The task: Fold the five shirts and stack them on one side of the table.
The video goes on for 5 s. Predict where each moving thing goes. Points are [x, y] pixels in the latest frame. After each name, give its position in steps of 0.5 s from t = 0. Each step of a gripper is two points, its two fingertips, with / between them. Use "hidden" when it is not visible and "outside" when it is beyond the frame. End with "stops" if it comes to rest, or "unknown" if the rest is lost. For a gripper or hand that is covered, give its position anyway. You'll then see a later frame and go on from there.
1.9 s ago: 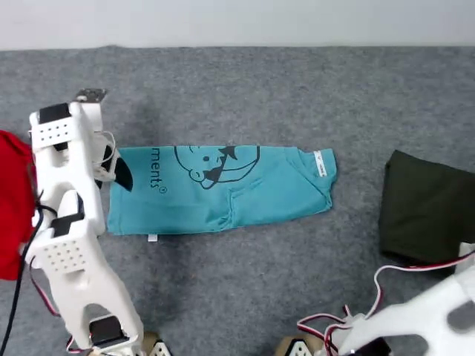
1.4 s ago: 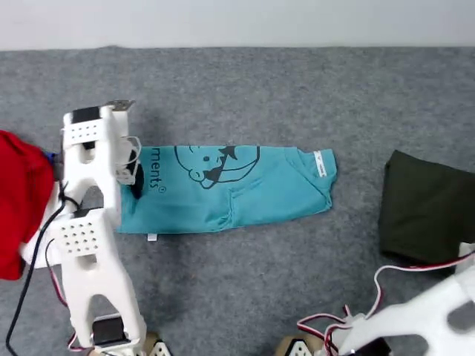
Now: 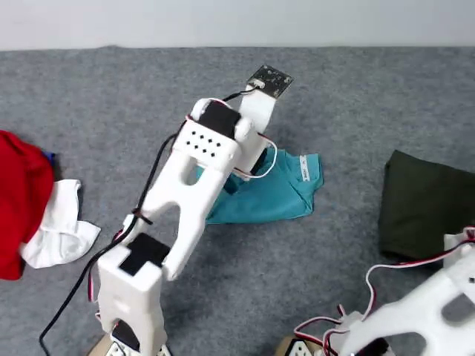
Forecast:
teal printed shirt: [256, 185] [260, 183] [258, 182] [258, 182] [258, 182] [258, 182] [258, 182] [258, 182] [259, 181] [268, 180] [277, 179]
left gripper: [235, 192]/[231, 190] [272, 177]/[267, 174] [298, 180]/[284, 171] [239, 152]/[220, 145] [130, 181]/[110, 178] [75, 229]/[57, 231] [68, 236]/[51, 239] [71, 238]/[54, 241] [75, 242]/[58, 245] stops
right gripper: [464, 256]/[474, 254] [464, 256]/[474, 254] [461, 257]/[472, 255] [426, 241]/[438, 240] [336, 222]/[349, 218] [284, 215]/[299, 210] [301, 219]/[317, 214] [294, 207]/[309, 203] [293, 204]/[304, 202] [312, 199]/[320, 198] [317, 189]/[326, 186]

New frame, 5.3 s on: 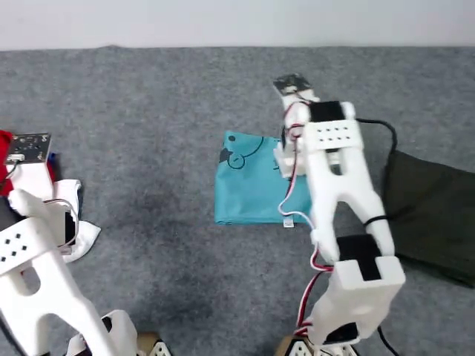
teal printed shirt: [275, 180] [269, 181] [265, 181] [263, 181] [263, 181] [265, 180] [278, 184] [295, 170] [297, 166] stops
right gripper: [297, 179]/[310, 175] [249, 177]/[262, 171] [248, 180]/[261, 175] [270, 185]/[284, 182] [282, 179]/[297, 176] [287, 180]/[301, 177] [304, 179]/[315, 178] [325, 152]/[332, 147] [327, 140]/[338, 137] [314, 144]/[330, 145] [287, 162]/[304, 167]

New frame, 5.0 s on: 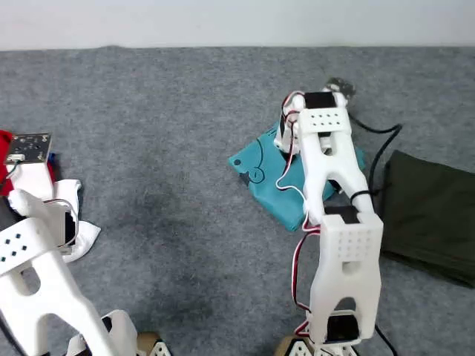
teal printed shirt: [296, 166] [297, 165] [311, 166] [351, 173] [387, 186] [423, 199] [438, 207] [439, 211] [435, 214] stops
right gripper: [287, 162]/[304, 167] [292, 167]/[301, 170] [307, 164]/[314, 166] [355, 153]/[362, 154] [397, 176]/[405, 175] [440, 199]/[447, 196] [445, 216]/[454, 212] [426, 230]/[438, 224] [428, 231]/[440, 226] [451, 221]/[461, 217] [459, 208]/[469, 205]

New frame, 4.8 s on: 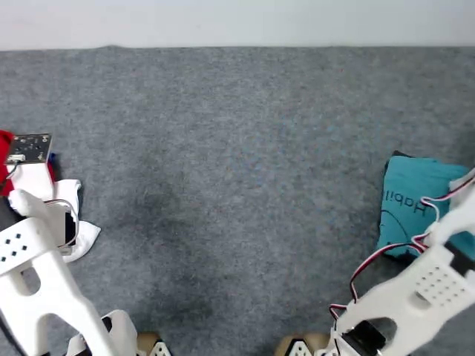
red shirt: [13, 200] [13, 200] [13, 200] [13, 200] [13, 200] [13, 200] [10, 195] [36, 158] [125, 152] [191, 211] [189, 210]
left gripper: [75, 243]/[58, 245] [67, 240]/[50, 241] [54, 236]/[37, 236] [31, 233]/[15, 229] [23, 229]/[5, 222] outside outside outside [102, 138]/[87, 141] [147, 177]/[118, 182] [139, 229]/[113, 226]
right gripper: [465, 215]/[474, 212] [441, 210]/[453, 208] [413, 220]/[428, 219] [395, 247]/[410, 248] [395, 247]/[410, 248] [395, 247]/[410, 248] [395, 246]/[410, 247] [396, 245]/[412, 246] [400, 247]/[415, 246] [383, 245]/[397, 242] [343, 238]/[361, 229]

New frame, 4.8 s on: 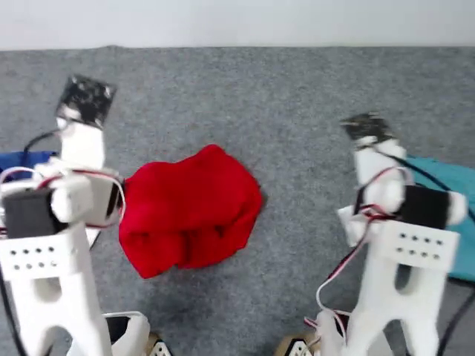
red shirt: [189, 210] [189, 210] [189, 209] [189, 208] [163, 192] [143, 180] [171, 185] [198, 191] stops
left gripper: [118, 203]/[94, 205] [171, 267]/[142, 258] [177, 260]/[153, 251] [170, 242]/[160, 238] [125, 193]/[119, 190] [105, 172]/[99, 169] [141, 178]/[136, 175] [177, 183]/[169, 178] [155, 176]/[137, 176] [109, 171]/[80, 178] [96, 211]/[68, 213]
right gripper: [356, 240]/[371, 234] [324, 234]/[345, 223] [326, 233]/[348, 223] [337, 232]/[358, 223] [341, 231]/[362, 222] [341, 233]/[363, 222] [339, 240]/[360, 230] [338, 242]/[358, 232] [325, 237]/[344, 224] [299, 230]/[317, 215] [256, 228]/[272, 212]

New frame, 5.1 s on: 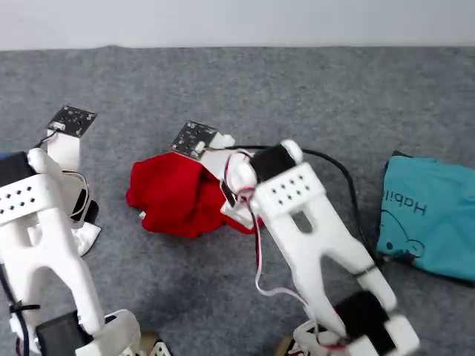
red shirt: [197, 192] [197, 192] [197, 192] [197, 192] [198, 190] [204, 187] [211, 178] [216, 172] stops
left gripper: [94, 220]/[65, 220] [94, 222]/[66, 221] [96, 228]/[68, 222] [99, 228]/[71, 222] [124, 231]/[97, 224] [172, 230]/[146, 219] [158, 206]/[134, 195] [172, 205]/[150, 193] [209, 225]/[191, 212] [217, 225]/[205, 217] [222, 225]/[214, 220]
right gripper: [248, 228]/[263, 211] [237, 213]/[255, 197] [235, 209]/[254, 194] [247, 192]/[253, 187] [247, 171]/[253, 166] [261, 158]/[266, 153] [302, 141]/[307, 137] [330, 131]/[334, 127] [334, 132]/[339, 128] [333, 135]/[338, 131] [332, 137]/[337, 133]

